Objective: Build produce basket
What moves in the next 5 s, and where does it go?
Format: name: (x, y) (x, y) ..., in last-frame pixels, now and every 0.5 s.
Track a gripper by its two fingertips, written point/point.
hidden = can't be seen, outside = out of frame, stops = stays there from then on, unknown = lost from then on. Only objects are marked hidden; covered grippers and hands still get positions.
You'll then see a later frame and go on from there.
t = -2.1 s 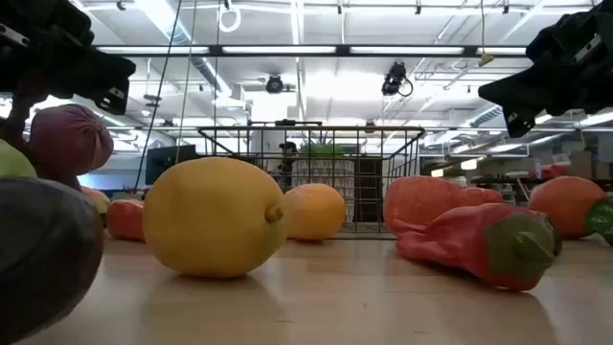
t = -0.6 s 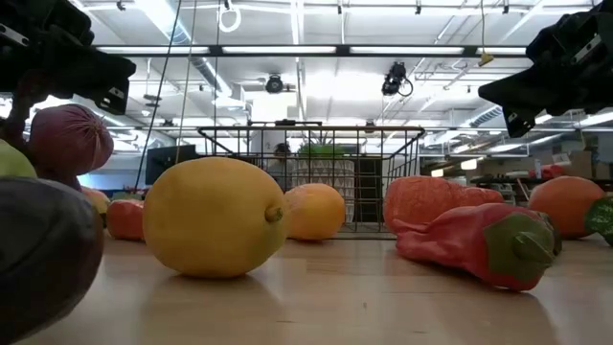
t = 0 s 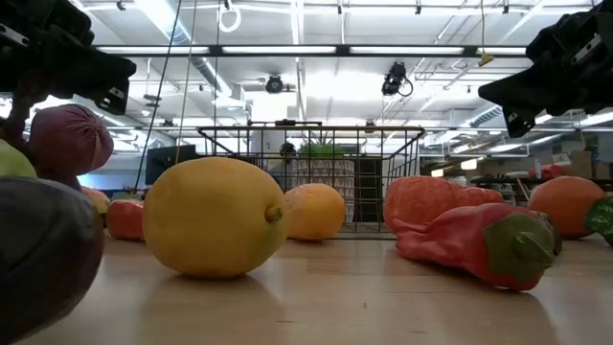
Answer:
purple grape bunch: (46, 155) (72, 170) (93, 183) stops
robot's left gripper: (134, 69)/(129, 66) (153, 29)/(151, 26) outside outside outside outside outside (130, 47)/(121, 25) (89, 105)/(60, 88) (53, 123)/(19, 108) (58, 116)/(20, 101)
robot's right gripper: (478, 94)/(477, 95) (478, 94)/(477, 95) (478, 94)/(477, 95) (478, 94)/(477, 95) (473, 50)/(472, 51) outside outside outside outside outside outside

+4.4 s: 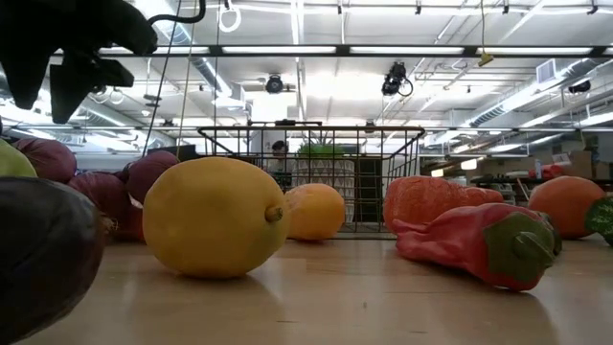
purple grape bunch: (91, 184) (91, 184) (91, 184) (91, 184) (84, 183) (94, 182) (159, 121) (224, 60) (276, 55) (309, 132) (335, 194)
robot's left gripper: (56, 123)/(21, 108) (54, 116)/(18, 101) (57, 161)/(6, 152) (82, 169)/(35, 164) (76, 189)/(36, 188) (41, 193)/(26, 191) (75, 107)/(68, 104) (196, 5)/outside (282, 55)/(280, 52) (294, 105)/(294, 102) (283, 94)/(287, 79)
robot's right gripper: outside outside outside/(358, 1) outside/(360, 1) outside/(360, 2) outside/(360, 2) outside/(359, 5) outside outside outside outside

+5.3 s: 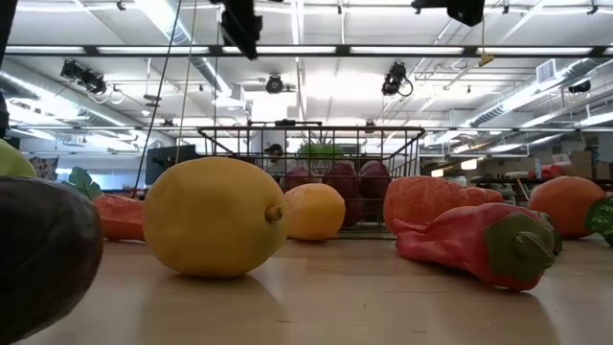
carrot with green leaves: (128, 215) (128, 215) (128, 215) (128, 215) (128, 217) (195, 164) (262, 112) (302, 80) hidden hidden hidden
robot's left gripper: (252, 58)/(250, 34) (180, 83)/(153, 53) (150, 190)/(113, 179) (144, 223)/(100, 222) (125, 225)/(103, 225) (126, 119)/(101, 104) (276, 57)/(276, 48) (295, 97)/(298, 93) (253, 94)/(257, 79) (226, 48)/(223, 20) (186, 61)/(189, 24)
robot's right gripper: outside/(412, 6) outside/(407, 20) outside/(408, 21) outside/(409, 21) outside/(409, 20) outside/(410, 20) outside/(426, 26) outside/(421, 33) outside/(427, 38) (432, 4)/(445, 53) (503, 72)/(546, 103)

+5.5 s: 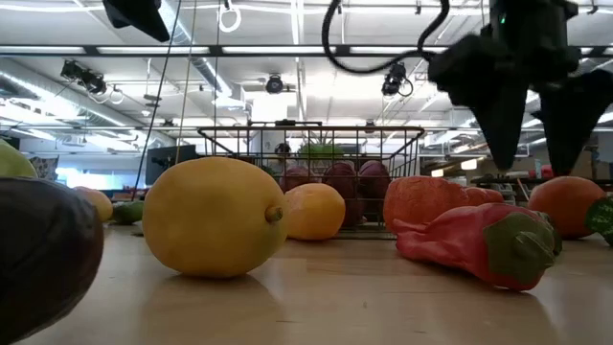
dark green cucumber: (534, 234) (541, 234) (565, 232) (567, 231) (567, 231) (567, 231) (567, 231) (554, 181) (523, 138) (415, 124) (351, 115)
robot's left gripper: (166, 40)/outside (142, 39)/outside (149, 38)/outside (170, 54)/(183, 20) (194, 40)/outside (194, 39)/outside (189, 36)/outside (188, 36)/outside (189, 36)/outside (195, 30)/outside (196, 29)/outside
robot's right gripper: (506, 172)/(563, 179) (514, 224)/(564, 220) (545, 242)/(575, 238) (537, 126)/(542, 130) (459, 69)/(460, 70) (493, 122)/(515, 139) (514, 210)/(547, 222) (520, 233)/(536, 238) (474, 109)/(484, 122) (354, 71)/(361, 81) (336, 104)/(352, 122)

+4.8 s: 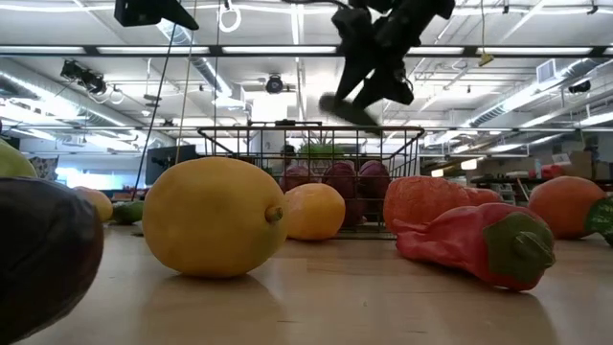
green grape bunch: (605, 219) (605, 219) (605, 219) (605, 219) (605, 219) (605, 219) (598, 215) (518, 146) (400, 69) (360, 93) (370, 140)
robot's right gripper: (335, 100)/(346, 113) (364, 83)/(382, 109) (436, 52)/(452, 85) (564, 108)/(606, 125) outside outside outside (546, 89)/(549, 92) (391, 15)/(392, 18) (338, 32)/(343, 40) (353, 45)/(375, 73)

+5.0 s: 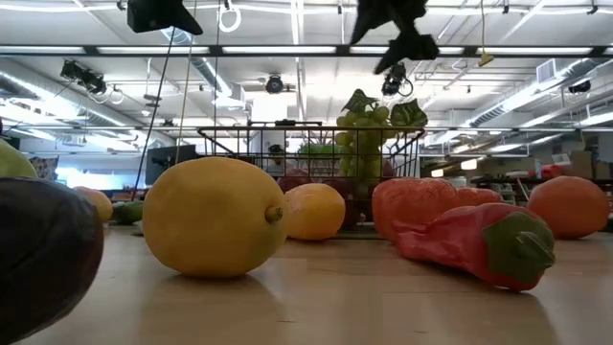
green grape bunch: (370, 140) (370, 140) (308, 149) (292, 168) (285, 175) stops
white and green bok choy: hidden hidden hidden hidden hidden hidden hidden hidden hidden (592, 194) (509, 97)
red pointed pepper with green stem: (477, 245) (477, 245) (477, 245) (477, 245) (477, 245) (477, 245) (477, 245) (477, 245) (477, 245) (477, 245) (443, 242)
robot's left gripper: (201, 33)/outside (209, 38)/outside (207, 35)/outside (206, 34)/outside (208, 35)/outside (191, 19)/outside (147, 5)/outside (84, 19)/outside (110, 15)/outside outside outside
robot's right gripper: (353, 45)/(375, 73) (376, 63)/(399, 88) (282, 67)/(303, 101) (406, 68)/(426, 92) (518, 10)/(512, 52) outside outside outside outside outside (568, 129)/(541, 139)

